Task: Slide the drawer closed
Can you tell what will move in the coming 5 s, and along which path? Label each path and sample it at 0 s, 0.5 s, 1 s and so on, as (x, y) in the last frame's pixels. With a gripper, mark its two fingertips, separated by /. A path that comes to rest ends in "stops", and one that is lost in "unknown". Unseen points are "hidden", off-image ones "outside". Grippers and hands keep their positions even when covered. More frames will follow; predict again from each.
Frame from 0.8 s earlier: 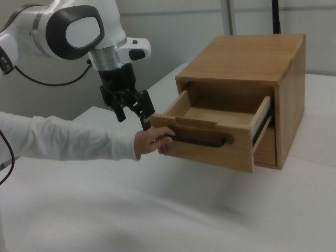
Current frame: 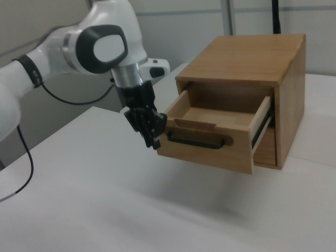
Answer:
wooden drawer with black handle: (212, 128) (216, 122) (221, 116) (225, 110) (229, 104) stops
gripper: (158, 146)/(150, 144) (171, 148)/(171, 147) (183, 134)/(183, 133) (205, 111)/(204, 111) (208, 105)/(208, 105) (178, 119)/(178, 119) (147, 127)/(142, 126) (152, 128)/(135, 124) (154, 127)/(132, 121) stops

